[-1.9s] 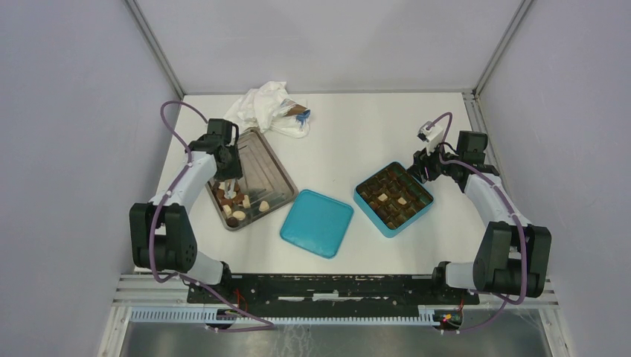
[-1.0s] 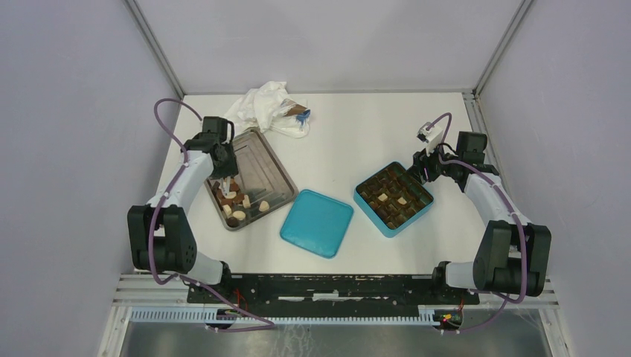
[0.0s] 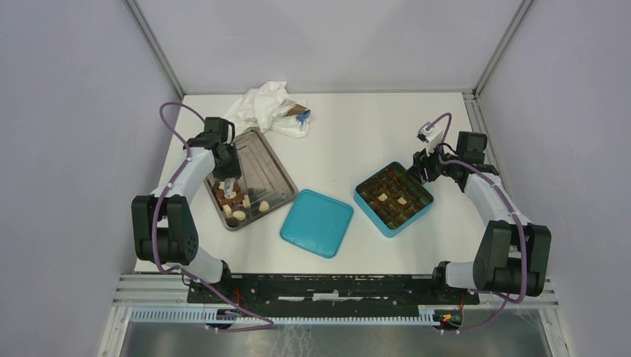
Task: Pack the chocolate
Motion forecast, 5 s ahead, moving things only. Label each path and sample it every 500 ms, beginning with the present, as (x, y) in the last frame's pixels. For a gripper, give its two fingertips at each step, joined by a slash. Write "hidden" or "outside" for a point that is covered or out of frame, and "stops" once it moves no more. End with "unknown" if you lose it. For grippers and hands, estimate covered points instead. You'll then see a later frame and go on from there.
metal tongs: (232, 175) (232, 174) (234, 174) (235, 175) (245, 176) (272, 178) (300, 187) (319, 196) (336, 204) (348, 211) (362, 218)
robot's left gripper: (228, 180)/(237, 178) (230, 180)/(238, 178) (230, 179)/(238, 178) (228, 177)/(237, 175) (240, 182)/(248, 180) (273, 186)/(281, 186) (299, 192)/(306, 193) (325, 206)/(331, 209) (334, 208)/(341, 212) (345, 215)/(352, 219) (361, 225)/(367, 230)
robot's right gripper: (407, 171)/(415, 163) (406, 171)/(415, 163) (406, 171)/(415, 163) (406, 171)/(414, 163) (405, 173)/(414, 164) (408, 179)/(419, 168) (405, 177)/(410, 172) (408, 172)/(408, 172) (418, 157)/(418, 157) (416, 159)/(416, 159) (415, 173)/(415, 173)

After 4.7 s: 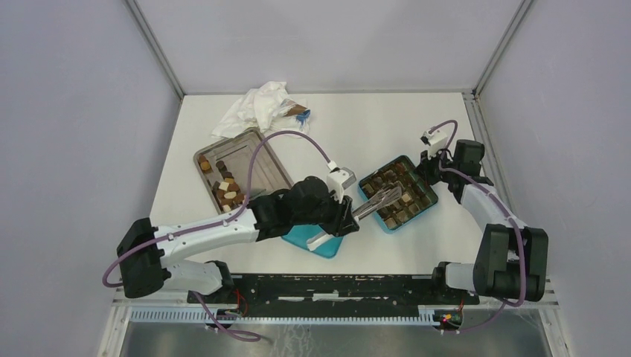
metal tongs: (355, 218) (369, 218) (382, 218) (390, 218) (393, 219) (393, 217) (385, 210) (338, 191) (286, 189) (254, 186) (251, 183)
robot's left gripper: (352, 222)/(359, 227) (367, 224)/(374, 229) (379, 222)/(386, 227) (385, 222)/(392, 227) (386, 223)/(394, 228) (387, 219)/(395, 226) (385, 218)/(393, 223) (337, 195)/(344, 199) (272, 189)/(280, 189) (255, 192)/(263, 191) (255, 192)/(262, 191)
robot's right gripper: (415, 168)/(415, 168) (412, 174)/(415, 172) (422, 167)/(433, 164) (427, 168)/(437, 164) (426, 168)/(436, 164) (425, 168)/(436, 164) (425, 168)/(435, 164) (422, 170)/(432, 165) (406, 174)/(415, 166) (403, 175)/(411, 167) (400, 177)/(408, 168)

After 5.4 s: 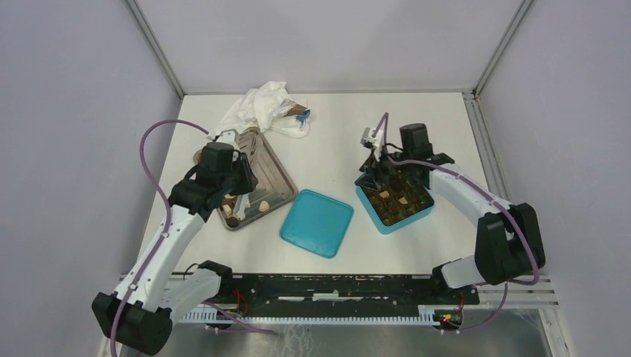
metal tongs: (246, 178) (243, 180) (241, 182) (239, 184) (238, 186) (241, 188) (249, 197) (254, 204) (247, 192) (240, 181) (240, 179)
metal tray with chocolates: (246, 178) (246, 178) (246, 178) (246, 178) (247, 177) (264, 176) (271, 175) stops
teal square lid: (317, 223) (317, 223) (317, 223) (317, 223) (317, 223) (324, 227) stops
robot's left gripper: (249, 181)/(256, 180) (241, 185)/(248, 184) (240, 187)/(246, 186) (240, 187)/(246, 186) (240, 188)/(246, 187) (246, 191)/(252, 190) (260, 202)/(266, 201) (254, 212)/(260, 211) (245, 199)/(252, 198) (236, 188)/(245, 187) (235, 186)/(246, 185)
robot's right gripper: (355, 182)/(359, 170) (293, 183)/(297, 175) (285, 179)/(290, 173) (283, 180)/(288, 174) (287, 175)/(290, 171) (309, 165)/(311, 161) (322, 158)/(330, 144) (357, 177)/(363, 163) stops

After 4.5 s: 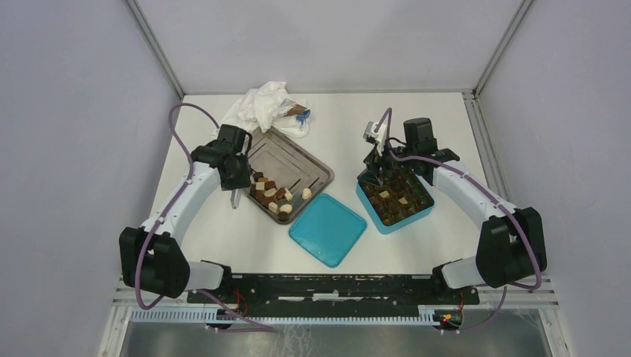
metal tongs: (240, 180) (240, 179) (241, 178) (241, 178) (241, 178) (240, 177) (240, 177) (241, 178) (241, 179) (241, 179) (256, 183)
robot's left gripper: (236, 188)/(245, 187) (235, 186)/(246, 185) (238, 188)/(248, 187) (240, 188)/(249, 187) (240, 186)/(248, 185) (239, 182)/(246, 181) (238, 185)/(248, 183) (236, 186)/(249, 184) (238, 188)/(247, 187) (238, 185)/(246, 183) (255, 186)/(264, 185)
robot's right gripper: (358, 177)/(363, 161) (358, 177)/(363, 162) (358, 178)/(363, 163) (358, 179)/(363, 164) (359, 178)/(365, 163) (363, 176)/(369, 161) (363, 177)/(368, 162) (363, 177)/(368, 162) (363, 177)/(368, 163) (363, 178)/(369, 163) (398, 162)/(409, 149)

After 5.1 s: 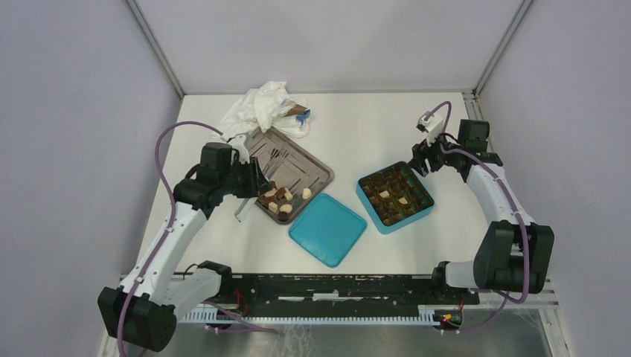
metal tongs: (261, 184) (293, 193) (311, 200) (326, 207) (341, 214) (357, 224) (377, 221) (386, 221) stops
teal chocolate box: (395, 197) (395, 196) (394, 195) (401, 191) (404, 183) (403, 185) (402, 198) (401, 203) stops
robot's left gripper: (263, 187)/(271, 187) (298, 199)/(306, 201) (311, 206)/(318, 208) (326, 214)/(332, 217) (337, 218)/(344, 223) (352, 227)/(358, 233) (374, 221)/(380, 228) (381, 222)/(388, 228) stops
robot's right gripper: (408, 163)/(420, 151) (402, 176)/(412, 167) (403, 169)/(411, 163) (404, 163)/(404, 163) (413, 146)/(413, 146) (411, 147)/(411, 147) (407, 165)/(407, 165) stops

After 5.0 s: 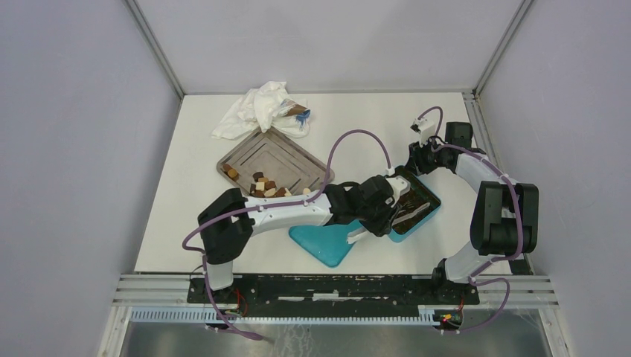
metal tongs: (389, 223) (382, 219) (337, 199) (290, 208) (290, 209) (290, 208) (291, 208) (289, 207) (288, 206) (298, 203) (318, 206)
robot's left gripper: (382, 224)/(389, 231) (381, 222)/(389, 229) (336, 203)/(343, 207) (289, 209)/(297, 211) (287, 211)/(296, 214) (288, 213)/(297, 216) (287, 214)/(298, 218) (287, 215)/(296, 218) (284, 208)/(293, 211) (297, 206)/(306, 208) (315, 210)/(324, 213)
robot's right gripper: (405, 167)/(412, 163) (405, 166)/(412, 161) (403, 158)/(411, 150) (401, 160)/(408, 152) (401, 160)/(408, 153) (401, 161)/(408, 154) (400, 162)/(408, 154) (400, 162)/(408, 154) (401, 164)/(411, 154) (409, 174)/(418, 164) (411, 178)/(416, 172)

